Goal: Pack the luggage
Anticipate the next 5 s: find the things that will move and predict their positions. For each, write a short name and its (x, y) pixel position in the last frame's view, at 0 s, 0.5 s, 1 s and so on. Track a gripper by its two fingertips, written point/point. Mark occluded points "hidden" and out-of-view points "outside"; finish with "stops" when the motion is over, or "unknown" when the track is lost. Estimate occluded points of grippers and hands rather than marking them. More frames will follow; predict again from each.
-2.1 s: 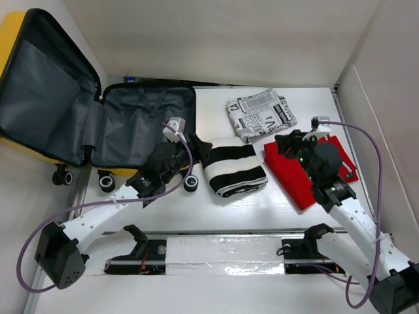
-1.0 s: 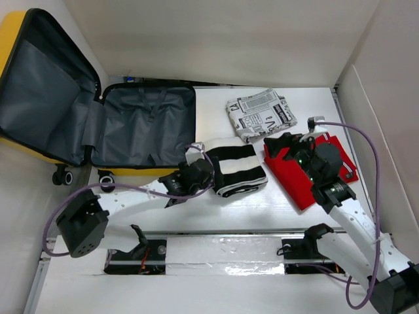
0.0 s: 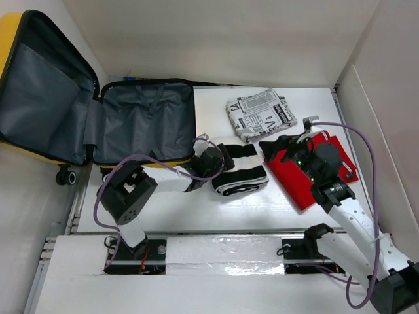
black and white striped garment: (235, 166) (240, 168) (240, 168) (240, 167) (234, 158) (206, 111) (161, 91) (151, 122) stops
robot's left gripper: (213, 169)/(232, 161) (215, 179)/(237, 174) (206, 182)/(228, 175) (220, 172)/(236, 167) (221, 165)/(225, 164) (200, 98)/(203, 97) (156, 90)/(158, 89) (128, 129)/(139, 117) (179, 97)/(180, 96) (229, 118)/(245, 114) (233, 127)/(248, 122)
robot's right gripper: (260, 141)/(278, 136) (260, 141)/(278, 136) (255, 144)/(273, 137) (247, 149)/(264, 141) (254, 146)/(271, 137) (259, 145)/(278, 138) (260, 144)/(279, 138) (257, 145)/(276, 139) (271, 141)/(271, 141) (279, 139)/(286, 139) (278, 140)/(285, 139)

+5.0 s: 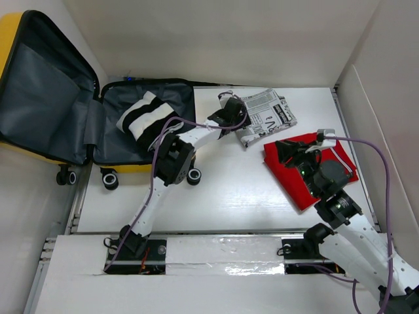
newspaper-print garment: (261, 116) (266, 115) (247, 107) (176, 89) (157, 118) (154, 124) stops
red folded garment: (310, 167) (310, 167) (310, 167) (310, 167) (310, 167) (310, 167) (310, 167) (310, 167) (306, 164) (270, 159) (272, 158)
robot's left gripper: (233, 127)/(248, 122) (242, 122)/(244, 121) (232, 108)/(234, 107) (160, 70)/(162, 68) (129, 125)/(133, 123) (134, 108)/(140, 105) (240, 160)/(249, 162) (275, 170)/(290, 172) (278, 166)/(279, 166) (225, 154)/(241, 151) (239, 160)/(255, 158)
robot's right gripper: (278, 140)/(285, 139) (278, 140)/(286, 140) (279, 140)/(286, 139) (279, 140)/(287, 139) (281, 140)/(289, 139) (282, 140)/(282, 140) (292, 138)/(302, 137) (286, 140)/(304, 137) (282, 139)/(299, 137) (268, 141)/(286, 138) (271, 141)/(288, 138)

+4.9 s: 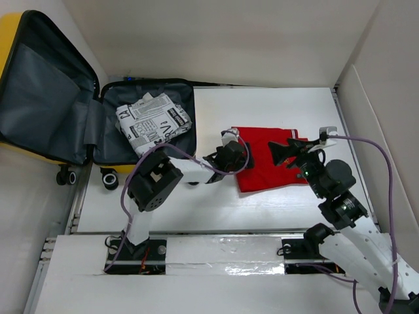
yellow Pikachu suitcase: (90, 105) (90, 105) (90, 105) (90, 105) (90, 105) (90, 105) (90, 104) (90, 103) (128, 106) (147, 118) (147, 118)
red folded garment: (271, 159) (275, 154) (217, 111) (153, 115) (152, 116) (151, 116) (151, 116) (151, 116) (153, 116) hidden hidden
robot's left gripper: (236, 162)/(253, 161) (247, 154)/(249, 154) (207, 98)/(210, 98) (125, 118)/(127, 117) (101, 124)/(109, 118) (60, 154)/(70, 139) (38, 164)/(49, 146) (38, 149)/(39, 147) (114, 112)/(117, 112) (175, 133)/(186, 138) (97, 90)/(99, 89)
robot's right gripper: (270, 141)/(287, 138) (271, 142)/(287, 138) (275, 145)/(292, 140) (277, 145)/(293, 140) (270, 148)/(285, 143) (271, 148)/(272, 148) (264, 151)/(265, 150) (261, 153)/(262, 152) (259, 152)/(260, 151) (258, 152)/(258, 152) (250, 147)/(250, 147)

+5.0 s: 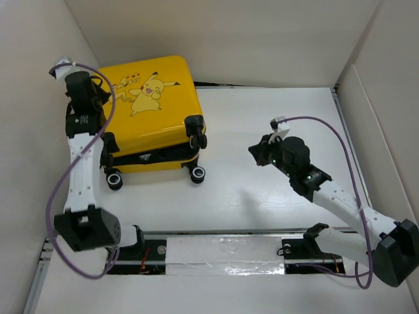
yellow Pikachu suitcase: (147, 118) (147, 118) (151, 117) (183, 118) (201, 120) (204, 122) (204, 122) (205, 125) (213, 128) (217, 129) (217, 129)
robot's left gripper: (97, 91)/(99, 89) (67, 107)/(70, 103) (88, 130)/(90, 127) (128, 138)/(130, 135) (150, 164)/(164, 153) (134, 89)/(147, 76) (138, 85)/(145, 80) (153, 97)/(161, 93) (143, 135)/(151, 127) (142, 145)/(158, 132) (142, 59)/(157, 47)
robot's right gripper: (250, 147)/(250, 147) (225, 117)/(225, 117) (212, 114)/(212, 114) (239, 116)/(239, 116) (254, 86)/(254, 86) (287, 85)/(288, 86) (258, 159)/(258, 159) (249, 149)/(249, 149) (258, 121)/(258, 121) (245, 80)/(261, 80) (268, 149)/(268, 149)

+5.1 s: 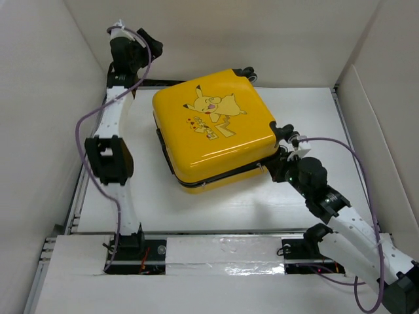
yellow Pikachu suitcase: (217, 129) (215, 130) (211, 131) (209, 133) (209, 133) (208, 133) (207, 130) (208, 127) stops
robot's left gripper: (147, 55)/(162, 45) (168, 92)/(180, 87) (151, 122)/(160, 113) (131, 93)/(141, 82) (220, 169)/(221, 169) (207, 207)/(215, 209) (187, 189)/(198, 184) (201, 183)/(209, 180) (200, 184)/(209, 180) (204, 181)/(213, 177) (203, 179)/(211, 176)
robot's right gripper: (267, 162)/(267, 162) (265, 165)/(265, 165) (270, 137)/(270, 137) (265, 112)/(280, 113) (268, 156)/(268, 156) (243, 185)/(243, 185) (239, 177)/(243, 174) (252, 174)/(252, 174) (269, 160)/(275, 159) (259, 161)/(263, 157) (255, 160)/(256, 158)

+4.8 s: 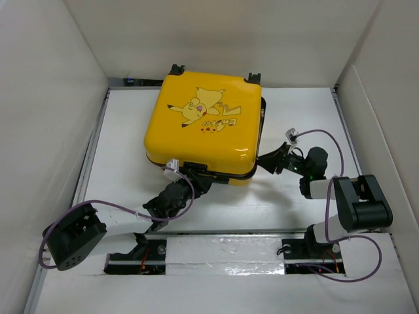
yellow Pikachu suitcase: (206, 126) (204, 126) (204, 126) (205, 126) (219, 122) (219, 120) (219, 120) (219, 120) (221, 121) (226, 123) (242, 127)
robot's left gripper: (204, 180)/(212, 177) (204, 180)/(211, 177) (205, 179)/(211, 177) (207, 177)/(212, 175) (217, 173)/(222, 171) (213, 180)/(228, 180) (157, 140)/(171, 131) (148, 135)/(156, 124) (163, 128)/(172, 119) (163, 133)/(173, 125) (183, 139)/(199, 134)
robot's right gripper: (255, 160)/(257, 157) (254, 161)/(255, 160) (255, 163)/(255, 162) (254, 165)/(254, 165) (249, 183)/(249, 183) (227, 173)/(227, 173) (225, 175)/(225, 175) (224, 177)/(224, 177) (208, 174)/(208, 174) (203, 174)/(203, 174) (218, 203)/(232, 187)

